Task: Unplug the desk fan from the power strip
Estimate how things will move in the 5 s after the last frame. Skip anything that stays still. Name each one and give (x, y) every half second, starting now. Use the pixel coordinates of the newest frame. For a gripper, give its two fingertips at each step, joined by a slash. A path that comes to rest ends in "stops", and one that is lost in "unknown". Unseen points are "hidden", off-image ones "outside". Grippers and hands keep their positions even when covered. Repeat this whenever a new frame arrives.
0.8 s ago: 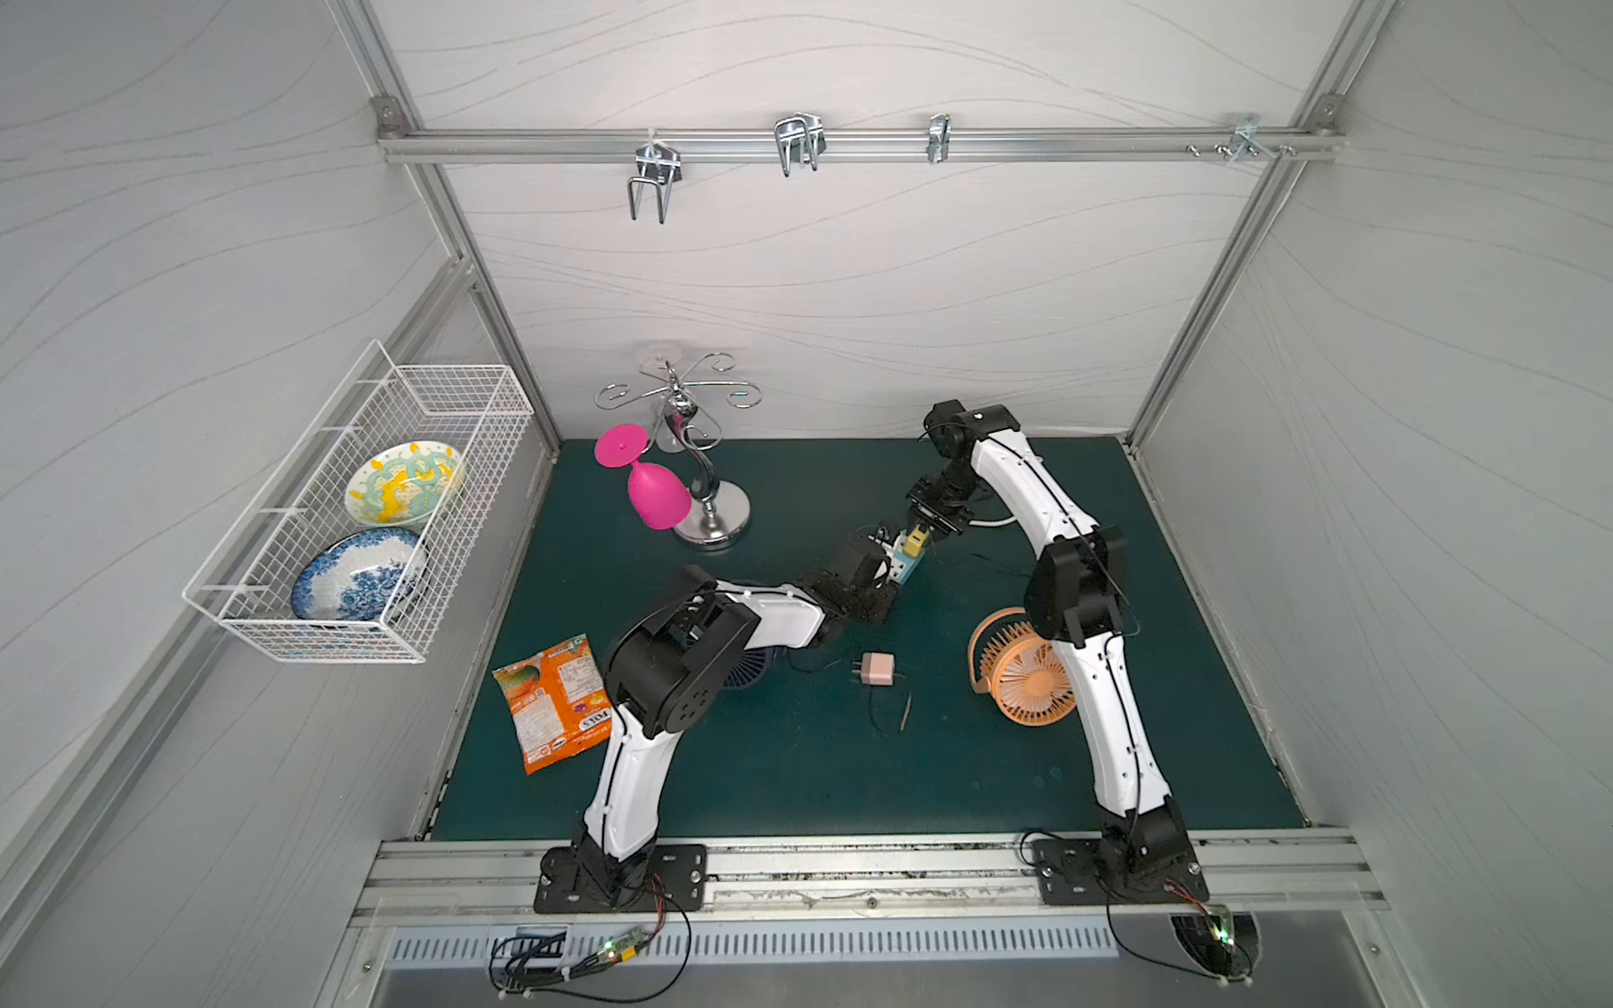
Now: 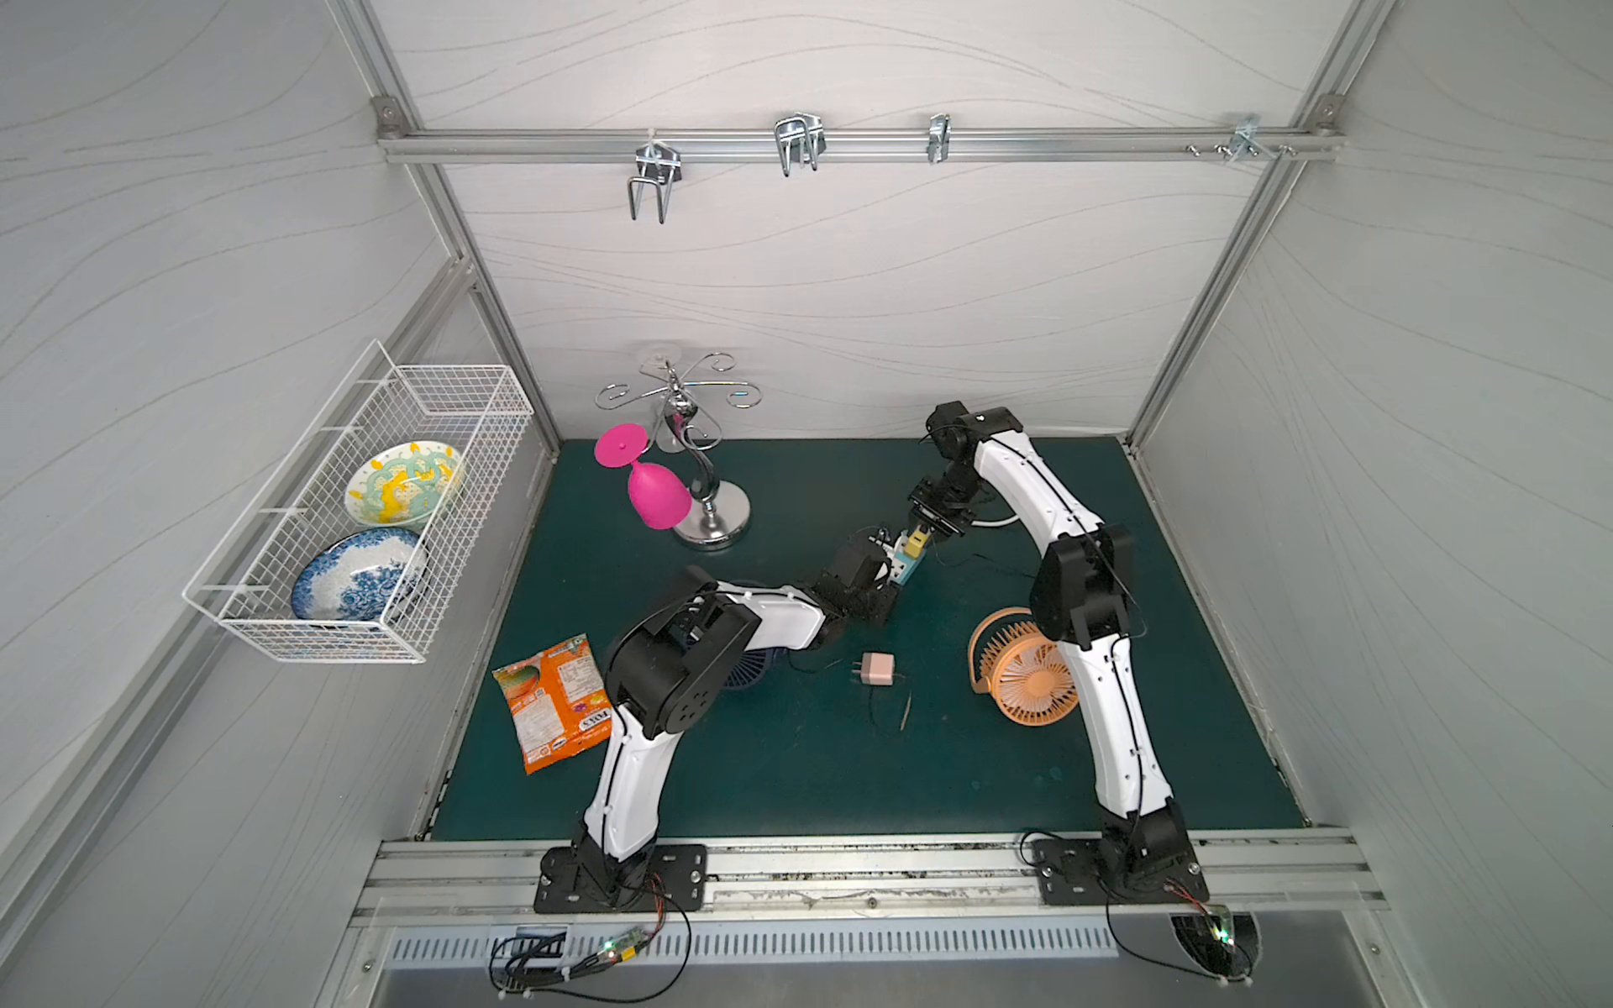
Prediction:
yellow plug adapter: (917, 539) (918, 539) (919, 539) (920, 539) (914, 539) (910, 537) (920, 533) (971, 506) (1067, 519) (1117, 582) (1142, 619)
left gripper: (887, 605)/(872, 595) (887, 606)/(872, 596) (887, 606)/(872, 596) (887, 607)/(872, 597) (887, 607)/(872, 597) (889, 607)/(874, 597) (892, 607)/(877, 597) (892, 617)/(875, 605) (892, 598)/(875, 587) (884, 582)/(869, 572) (864, 578)/(853, 563)
right gripper: (912, 527)/(930, 537) (913, 527)/(931, 537) (914, 527)/(932, 537) (915, 527)/(932, 537) (907, 527)/(926, 537) (905, 525)/(923, 535) (915, 520)/(933, 530) (968, 495)/(983, 509) (1069, 509)/(1080, 526) (1121, 572)/(1127, 592) (1147, 607)/(1152, 627)

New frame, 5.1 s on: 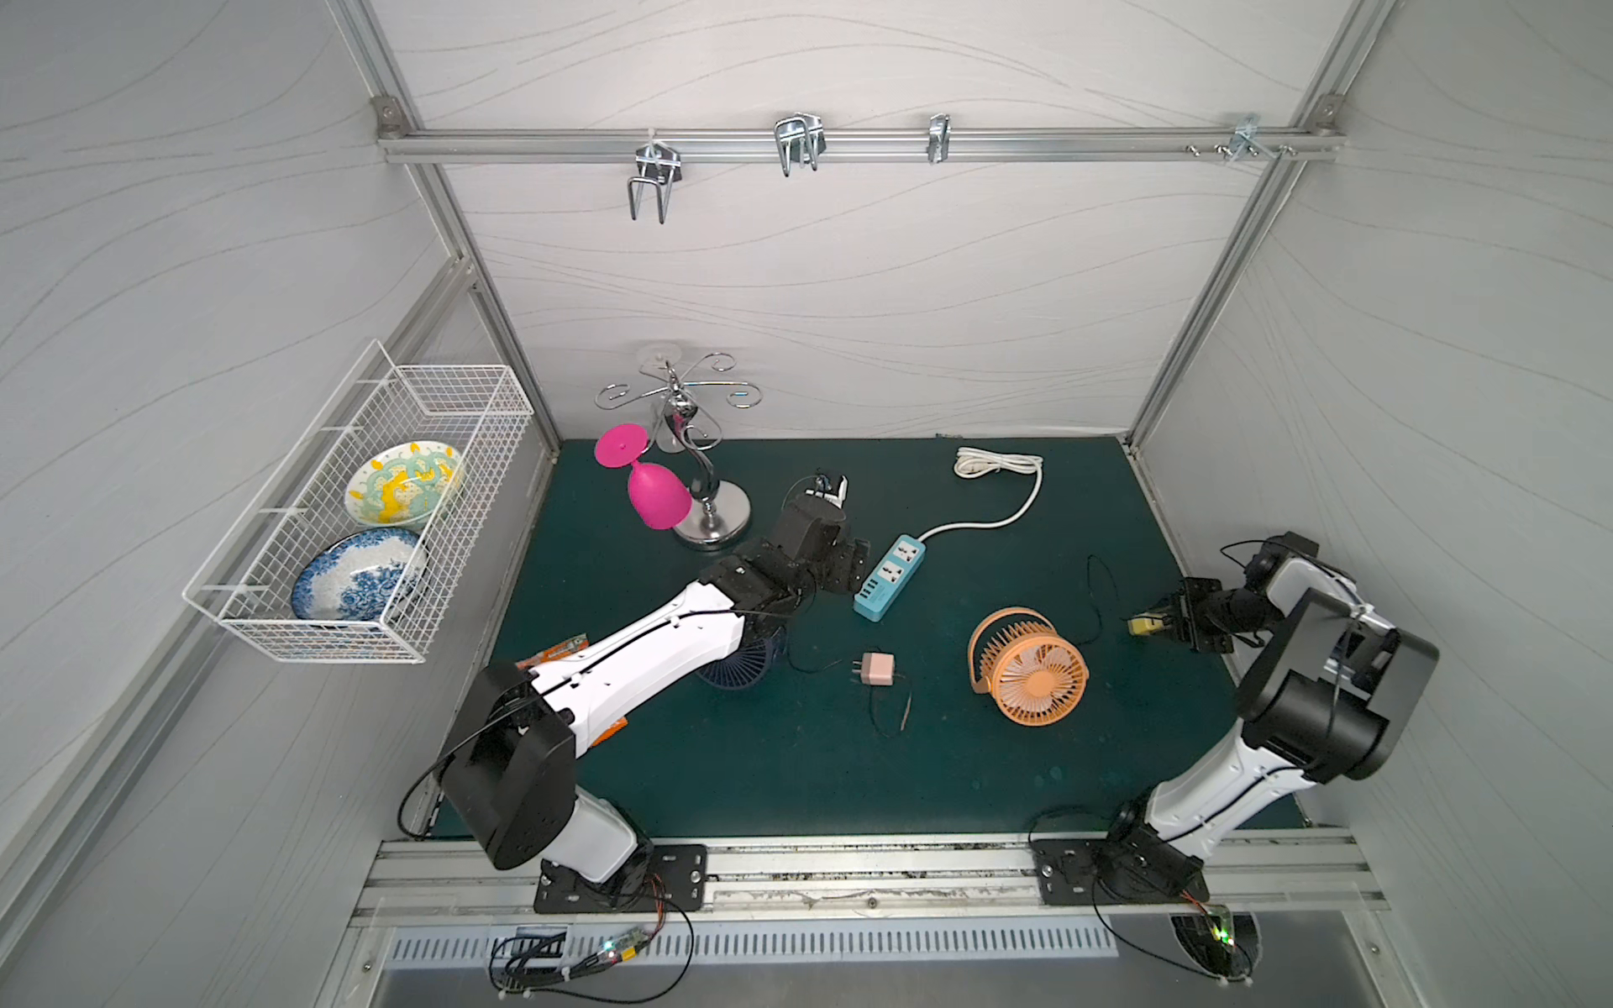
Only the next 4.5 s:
left gripper: (859, 577)/(849, 562) (849, 570)/(842, 554) (834, 566)/(830, 548) (794, 558)/(791, 537) (698, 562)/(694, 543) (668, 589)/(665, 571) (670, 598)/(665, 580) (683, 604)/(678, 586) stops
right gripper: (1152, 612)/(1157, 633) (1147, 620)/(1154, 643) (1142, 562)/(1166, 636) (1124, 520)/(1158, 579) (1066, 533)/(1083, 543) (1062, 562)/(1077, 572) (1068, 589)/(1083, 599) (1062, 597)/(1077, 607) (1045, 596)/(1060, 606) (1041, 592)/(1056, 602)

